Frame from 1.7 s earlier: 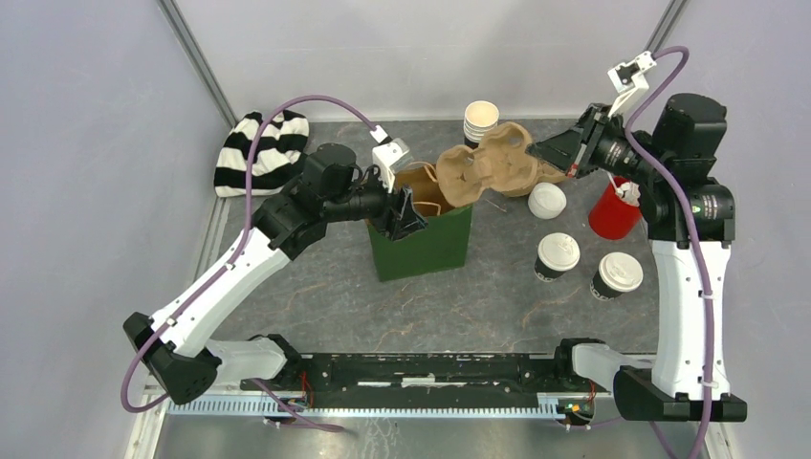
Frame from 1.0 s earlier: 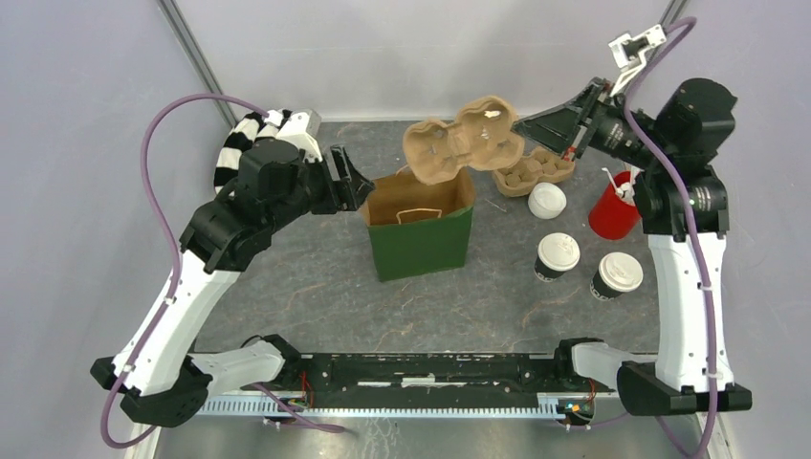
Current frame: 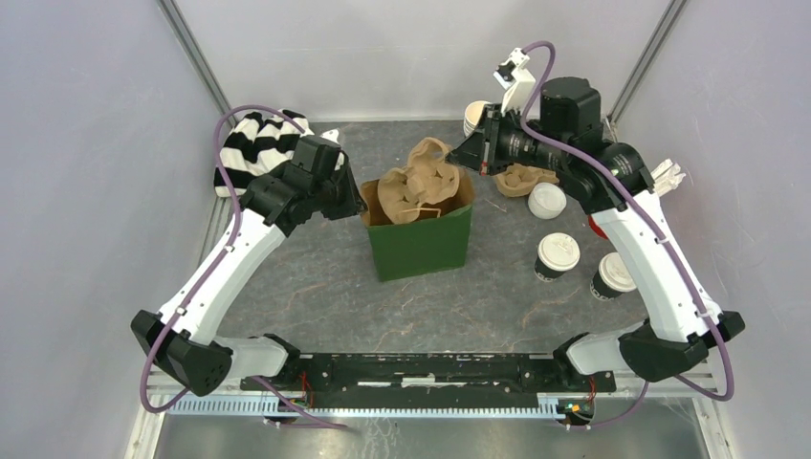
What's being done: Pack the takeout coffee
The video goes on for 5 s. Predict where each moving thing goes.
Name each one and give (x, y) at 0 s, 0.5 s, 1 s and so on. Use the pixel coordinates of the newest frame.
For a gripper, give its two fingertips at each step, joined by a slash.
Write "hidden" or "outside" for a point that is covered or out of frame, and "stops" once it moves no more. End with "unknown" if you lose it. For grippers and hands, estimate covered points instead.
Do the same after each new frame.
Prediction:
green paper bag: (419, 224) (419, 224) (422, 223) (422, 223) (422, 223) (419, 212) (415, 195) (407, 195) (400, 212) stops
brown pulp cup carrier: (418, 184) (408, 199) (413, 209) (416, 208) hidden hidden hidden (409, 195) hidden hidden hidden
robot's left gripper: (364, 208)/(365, 207) (370, 211)/(370, 211) (371, 212)/(371, 212) (371, 212)/(371, 212) (371, 213)/(371, 213) (369, 208)/(373, 207) (367, 187)/(367, 187) (347, 187)/(365, 183) (324, 197)/(355, 189) (322, 201)/(356, 192) (321, 206)/(355, 199)
robot's right gripper: (447, 156)/(447, 156) (424, 177)/(424, 177) (430, 197)/(430, 197) (430, 190)/(430, 190) (447, 169)/(470, 170) (455, 181)/(485, 173) (463, 182)/(463, 182) (459, 178)/(481, 173) (511, 184)/(555, 176) (544, 252)/(583, 252) (543, 240)/(582, 246)

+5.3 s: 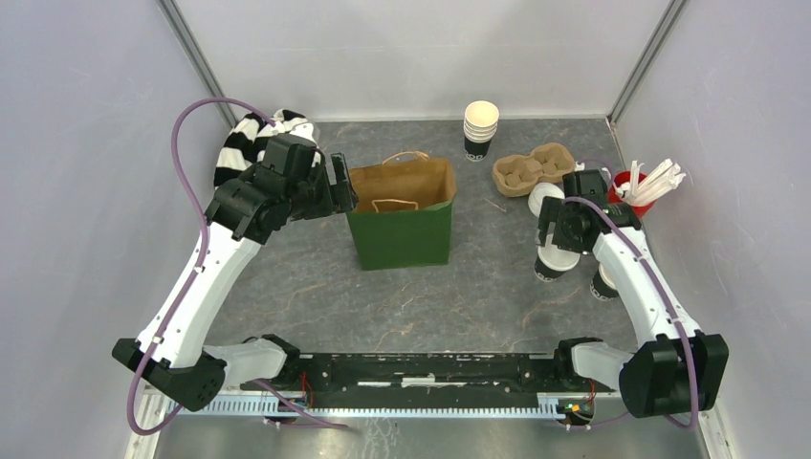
green paper bag: (400, 213) (400, 213) (400, 213) (400, 213) (400, 213) (397, 213) (389, 221) (379, 243) stops
black coffee cup with white lid: (556, 256) (556, 256) (556, 256) (555, 244) (514, 169) (461, 148) (416, 182) (374, 255) hidden hidden hidden
robot's left gripper: (320, 206)/(355, 199) (320, 206)/(355, 200) (320, 206)/(355, 200) (319, 202)/(353, 196) (327, 194)/(351, 189) (351, 188)/(351, 188) (340, 199)/(340, 199) (336, 220)/(336, 220) stops
robot's right gripper: (543, 242)/(582, 251) (544, 245)/(578, 253) (543, 243)/(577, 251) (544, 243)/(577, 245) (520, 173)/(549, 158) (454, 152)/(473, 124) (433, 188)/(449, 158) (378, 273)/(388, 234) (366, 283)/(375, 240) (363, 277)/(367, 237) (366, 282)/(363, 246)

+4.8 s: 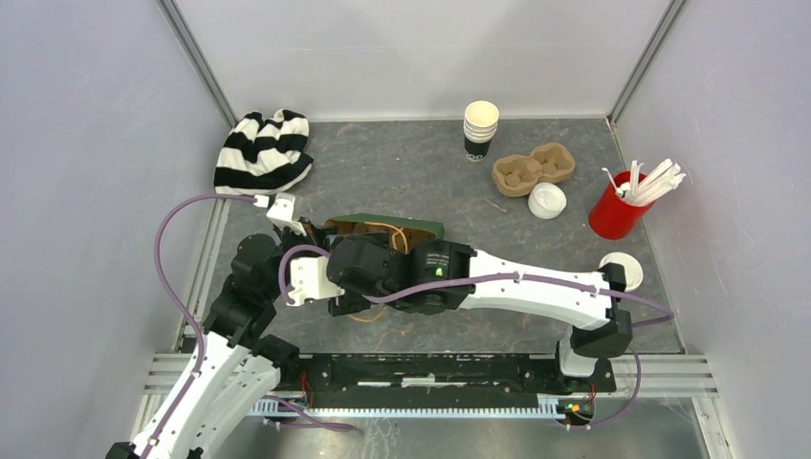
robot's left gripper: (336, 226)/(336, 226) (335, 230)/(335, 230) (335, 233)/(335, 233) (337, 237)/(337, 237) (340, 238)/(340, 238) (345, 240)/(345, 240) (347, 241)/(347, 241) (347, 241)/(347, 241) (346, 240)/(346, 240) (347, 241)/(347, 241) (353, 232)/(353, 232)
robot's right gripper: (361, 280)/(360, 241) (372, 270)/(369, 236) (380, 259)/(375, 225) (393, 263)/(385, 232) (415, 254)/(407, 222) (411, 251)/(404, 220) (409, 250)/(401, 219) (410, 246)/(400, 216) (409, 246)/(399, 216) (409, 246)/(398, 217) (404, 250)/(396, 221)

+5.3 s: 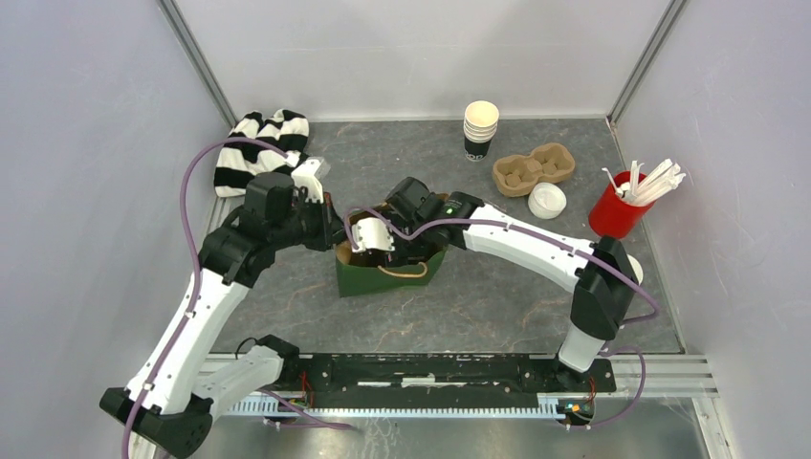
green paper bag: (390, 249) (381, 250) (371, 247) (371, 247) (371, 247) (372, 247) (377, 249) (379, 247) (374, 239) (364, 233) (364, 233)
black coffee cup with white lid: hidden hidden hidden hidden (398, 255) (398, 255) (401, 256) (397, 248) (386, 234) (374, 228) (374, 228)
robot's left gripper: (353, 233)/(353, 233) (341, 239)/(341, 239) (334, 237)/(334, 237) (335, 237)/(335, 237) (335, 238)/(335, 238) (328, 243)/(335, 242) (328, 249)/(336, 247) (338, 263)/(346, 260) (328, 250)/(355, 246) (293, 222)/(310, 217) (310, 247)/(320, 243)
robot's right gripper: (405, 265)/(400, 235) (395, 269)/(392, 239) (390, 267)/(389, 236) (384, 259)/(388, 221) (377, 236)/(392, 196) (434, 202)/(473, 176) (446, 305)/(479, 298) (414, 279)/(442, 287) (415, 231)/(444, 233) (400, 200)/(428, 199) (428, 234)/(456, 229)

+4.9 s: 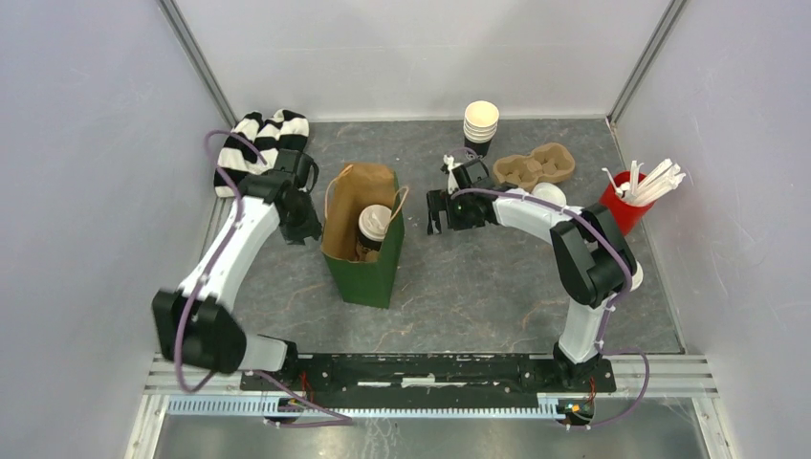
green paper bag: (364, 233) (367, 233) (374, 232) (381, 229) stops
brown pulp cup carrier: (369, 250) (371, 250) (376, 248) (381, 242) stops
robot's left gripper: (304, 242)/(315, 238) (332, 271)/(338, 268) (355, 284)/(359, 280) (386, 299)/(389, 294) (352, 297)/(358, 279) (324, 261)/(343, 251) (313, 241)/(343, 243) stops
robot's right gripper: (430, 232)/(458, 227) (413, 246)/(440, 240) (397, 227)/(424, 224) (414, 210)/(442, 206) (505, 200)/(545, 192) (594, 246)/(636, 259) (608, 249)/(649, 266) (603, 260)/(640, 276) (606, 259)/(641, 275) (609, 259)/(639, 272) (588, 257)/(618, 268)

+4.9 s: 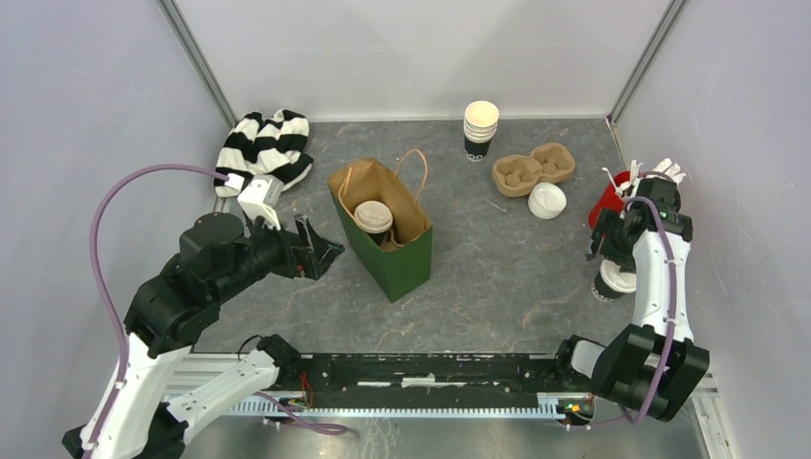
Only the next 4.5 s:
black coffee cup with white lid: (616, 276) (618, 278) (618, 278) (618, 278) (618, 278) (606, 271) (551, 255) (510, 249) (501, 245) (493, 240)
robot's left gripper: (309, 238)/(343, 244) (310, 239)/(343, 245) (319, 231)/(354, 241) (320, 231)/(355, 240) (321, 231)/(356, 240) (319, 226)/(354, 235) (298, 218)/(336, 221) (301, 151)/(338, 139) (335, 173)/(362, 171) (354, 173)/(366, 173)
robot's right gripper: (590, 257)/(620, 268) (608, 245)/(646, 260) (606, 260)/(642, 280) (611, 258)/(643, 278) (611, 259)/(644, 279) (602, 255)/(633, 271) (541, 247)/(571, 247) (503, 243)/(528, 234) (485, 246)/(508, 234) (485, 247)/(508, 234)

